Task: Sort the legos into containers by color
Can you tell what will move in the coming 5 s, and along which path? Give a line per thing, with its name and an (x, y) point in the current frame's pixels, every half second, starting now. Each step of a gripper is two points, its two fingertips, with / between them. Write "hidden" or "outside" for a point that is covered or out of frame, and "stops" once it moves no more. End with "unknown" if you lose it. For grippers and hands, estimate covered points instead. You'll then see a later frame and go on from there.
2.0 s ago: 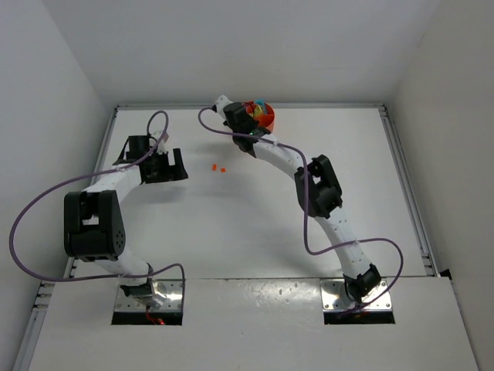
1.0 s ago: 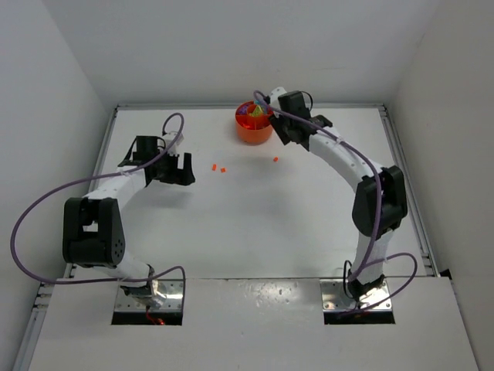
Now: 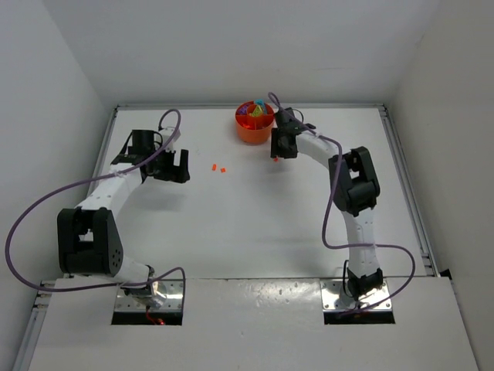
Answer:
robot's left gripper: (168, 173)/(189, 177) (166, 173)/(188, 177) (165, 172)/(187, 176) (165, 171)/(187, 176) (167, 167)/(189, 171) (168, 162)/(190, 166) (169, 162)/(191, 165) (169, 161)/(191, 164) (180, 159)/(202, 164) (186, 155)/(208, 160) (186, 155)/(208, 160)
robot's right gripper: (275, 157)/(285, 157) (274, 158)/(283, 159) (277, 158)/(283, 159) (282, 163)/(283, 163) (253, 119)/(254, 119) (246, 124)/(247, 124) (247, 119)/(247, 119) (245, 122)/(251, 119) (245, 121)/(252, 117) (246, 116)/(254, 113) (248, 116)/(256, 114)

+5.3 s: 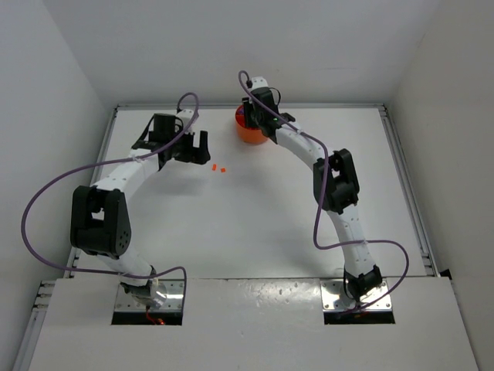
robot's left gripper: (188, 152)/(210, 157) (199, 145)/(218, 147) (208, 161)/(222, 164) (210, 169)/(219, 171) (213, 166)/(216, 167) (225, 135)/(227, 136) (239, 125)/(241, 125) (251, 122)/(253, 122) (247, 121)/(254, 122) (242, 123)/(251, 125) (219, 151)/(230, 159)
robot's right gripper: (247, 118)/(255, 117) (245, 120)/(254, 118) (267, 128)/(276, 125) (281, 137)/(290, 135) (284, 136)/(293, 134) (287, 139)/(296, 137) (291, 140)/(301, 138) (292, 139)/(302, 138) (292, 139)/(302, 138) (292, 140)/(301, 139) (284, 147)/(301, 143)

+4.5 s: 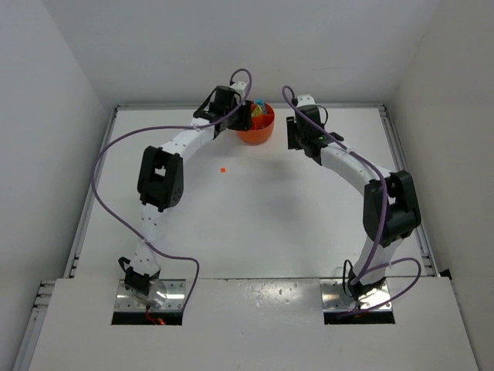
robot's left gripper: (242, 123)/(252, 124) (220, 150)/(230, 157) (220, 161)/(228, 169) (222, 166)/(227, 172) (224, 166)/(228, 173) (224, 166)/(228, 173) (222, 170)/(226, 175) (223, 169)/(226, 175) (224, 170)/(226, 173) (230, 169)/(231, 171) (238, 137)/(240, 139)
robot's right gripper: (292, 140)/(301, 138) (285, 146)/(300, 143) (280, 151)/(301, 145) stops

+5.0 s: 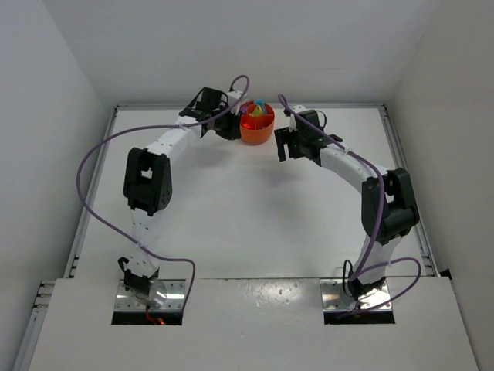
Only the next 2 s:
robot's left gripper: (238, 135)/(240, 136) (242, 119)/(245, 120) (243, 119)/(246, 120) (242, 117)/(248, 120) (231, 119)/(250, 127)

